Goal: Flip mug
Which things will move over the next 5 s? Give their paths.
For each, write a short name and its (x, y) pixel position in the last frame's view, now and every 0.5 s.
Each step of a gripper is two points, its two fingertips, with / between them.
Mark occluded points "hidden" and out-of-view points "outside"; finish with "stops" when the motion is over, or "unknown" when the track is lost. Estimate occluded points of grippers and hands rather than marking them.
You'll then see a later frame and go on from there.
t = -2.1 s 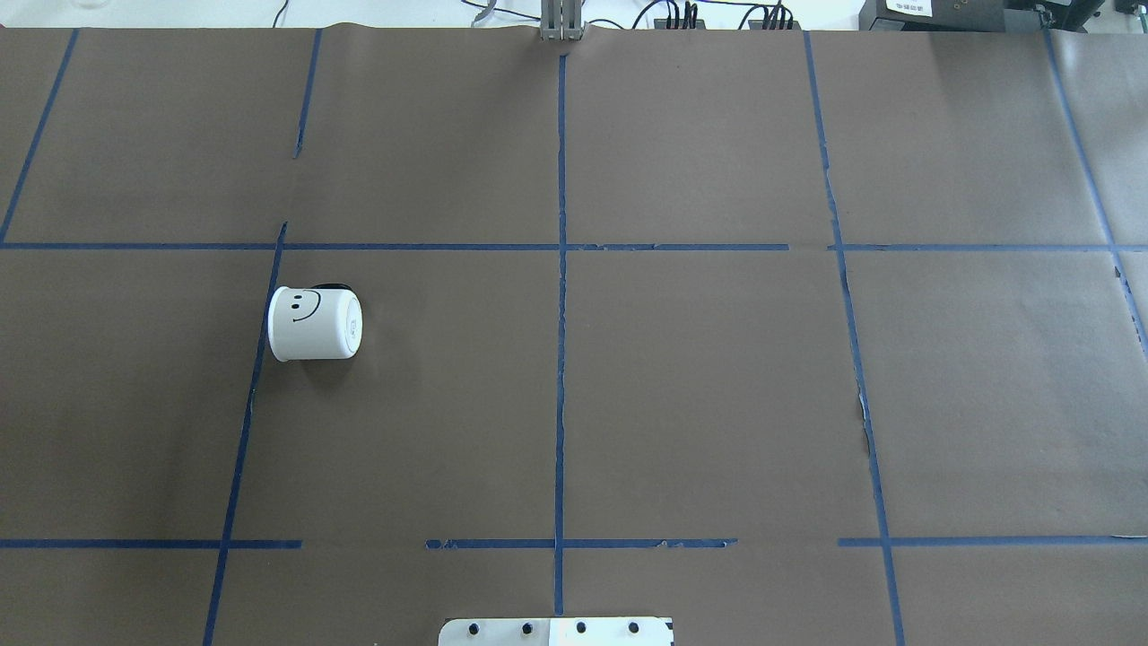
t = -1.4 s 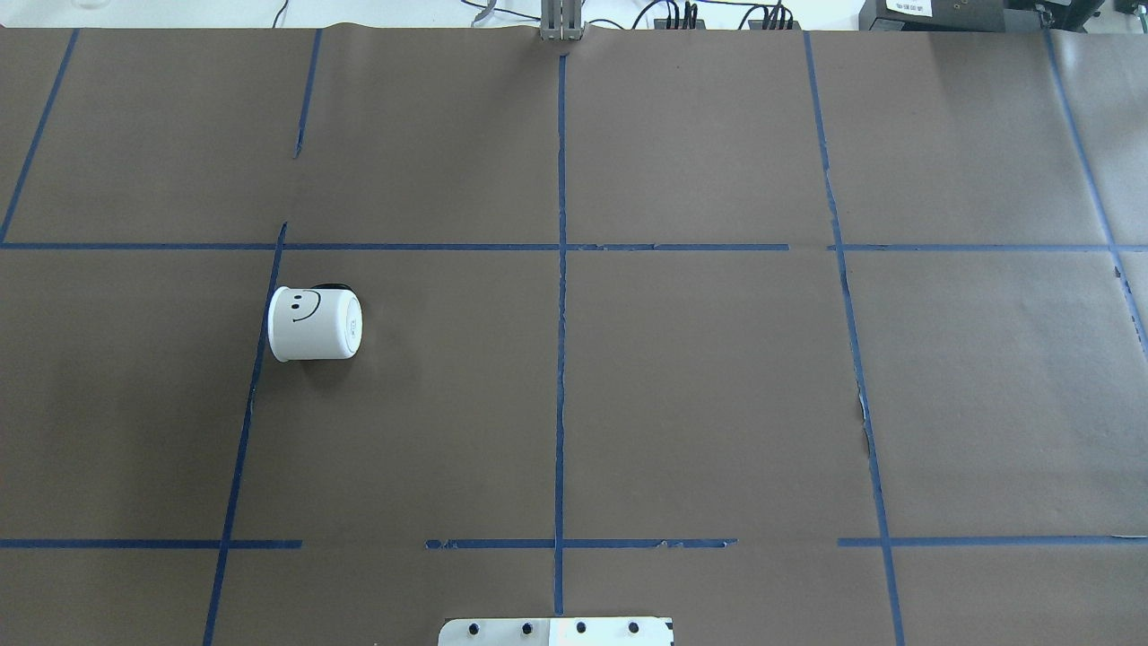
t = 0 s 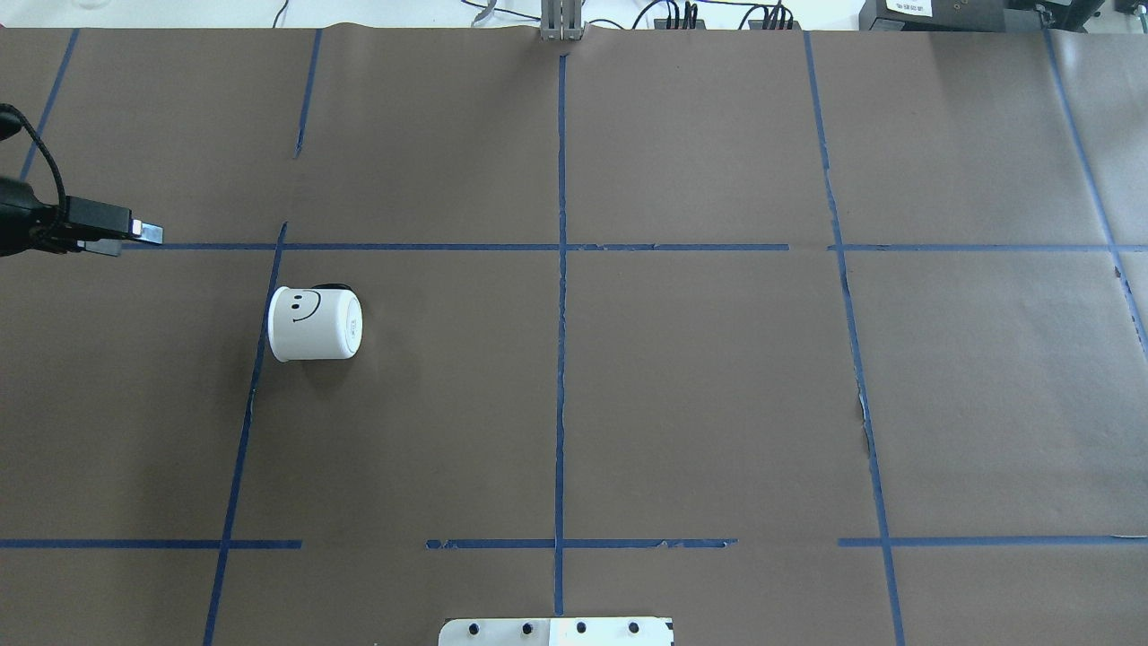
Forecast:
white smiley mug: (316, 323) (316, 323) (316, 323) (316, 323) (316, 323) (316, 323) (319, 330) (332, 322) (347, 319) (361, 317) (408, 289)
robot's left gripper: (120, 244)/(160, 235) (191, 264)/(223, 233) (256, 288)/(285, 252) (275, 304)/(306, 269) (292, 317)/(323, 284) (306, 327)/(334, 299) (324, 321)/(338, 307) (336, 315)/(347, 305) (347, 312)/(349, 310) (358, 308)/(360, 306) (416, 270)/(419, 267)

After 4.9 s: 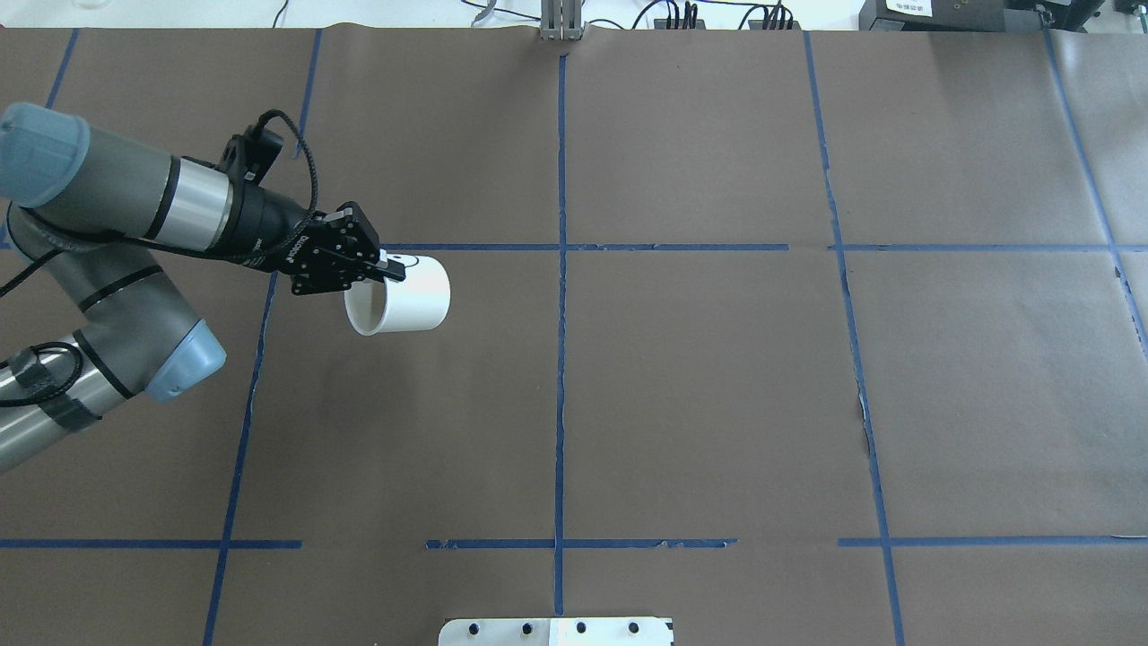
white smiley mug: (398, 294) (464, 258) (516, 245) (532, 257) (542, 269) hidden (545, 292) (547, 316) hidden hidden (563, 346)
robot's left gripper: (403, 278)/(406, 275) (477, 238)/(480, 236) (557, 237)/(562, 236) (562, 270)/(567, 271) (578, 284)/(583, 286) (580, 295)/(585, 297) (574, 314)/(579, 316) (578, 344)/(582, 346) (581, 359)/(598, 368) (564, 344)/(625, 377) (532, 302)/(601, 337)

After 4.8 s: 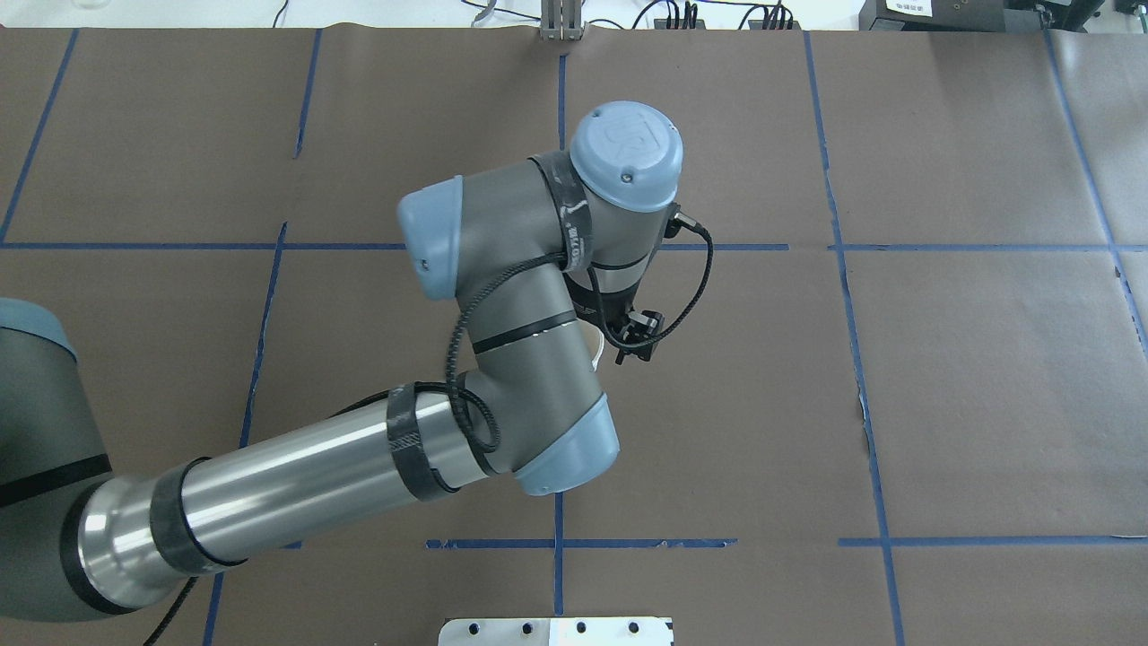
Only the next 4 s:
robot's left gripper: (553, 324)/(619, 359) (489, 262)/(562, 296) (344, 174)/(418, 205) (152, 117)/(228, 139) outside outside outside stops

